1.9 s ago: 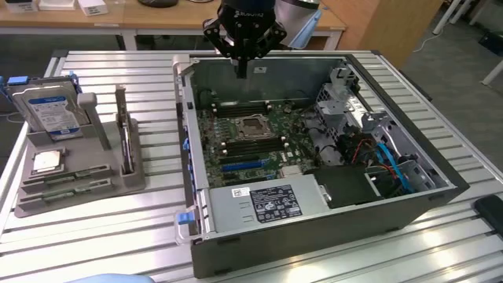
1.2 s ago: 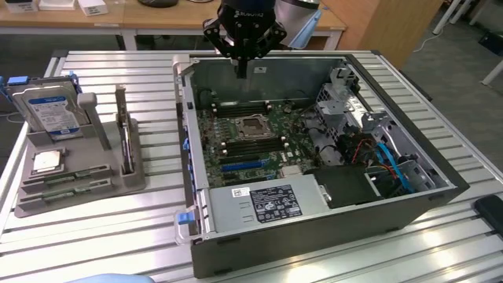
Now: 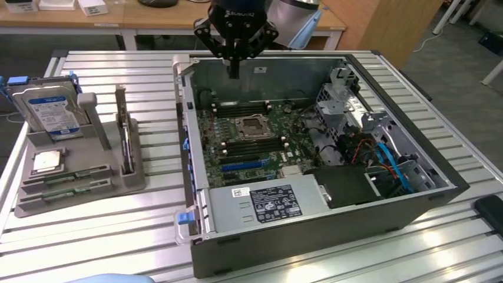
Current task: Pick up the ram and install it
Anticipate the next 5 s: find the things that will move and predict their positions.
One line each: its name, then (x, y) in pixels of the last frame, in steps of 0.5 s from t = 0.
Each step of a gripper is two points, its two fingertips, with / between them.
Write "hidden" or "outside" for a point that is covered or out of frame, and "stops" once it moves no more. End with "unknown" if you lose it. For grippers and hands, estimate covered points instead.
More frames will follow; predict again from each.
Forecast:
gripper: (229, 76)/(229, 76) (221, 76)/(221, 76) (211, 76)/(211, 76) (201, 77)/(201, 77) (190, 77)/(189, 77) (178, 78)/(177, 78) (166, 79)/(166, 79) (154, 79)/(154, 79) (142, 80)/(142, 80) (130, 80)/(130, 80) (117, 81)/(117, 81)

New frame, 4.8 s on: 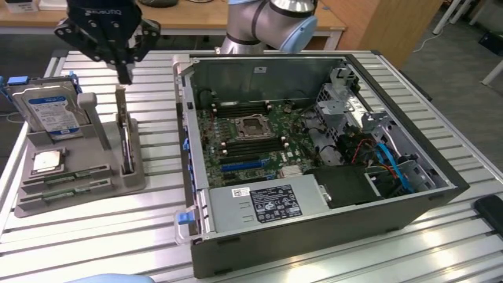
gripper: (122, 81)/(122, 81) (109, 82)/(109, 82) (96, 83)/(96, 83) (82, 83)/(82, 83) (69, 84)/(69, 84) (55, 85)/(55, 85) (42, 86)/(42, 86) (30, 87)/(29, 87) (18, 88)/(18, 88) (13, 88)/(12, 89) (12, 89)/(12, 89)

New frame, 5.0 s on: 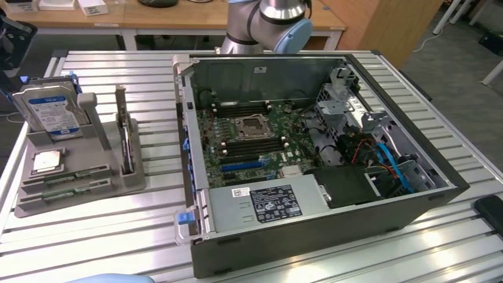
gripper: (12, 89)/(12, 89) (12, 88)/(12, 89) (14, 90)/(13, 90) (17, 94)/(16, 94) (20, 99)/(20, 99) (23, 104)/(23, 104) (26, 109)/(26, 109) (29, 113)/(28, 113) (31, 117)/(31, 118) (34, 122)/(34, 122) (34, 123)/(34, 123)

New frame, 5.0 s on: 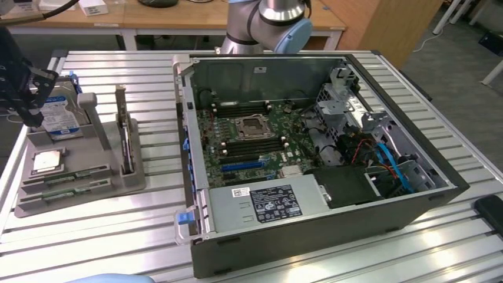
gripper: (34, 123)/(34, 123) (35, 123)/(34, 123) (35, 123)/(34, 123) (39, 123)/(30, 123) (40, 124)/(30, 124) (42, 127)/(33, 128) (45, 131)/(35, 132) (47, 135)/(38, 135) (49, 139)/(40, 139) (52, 142)/(43, 143) (53, 145)/(44, 145)

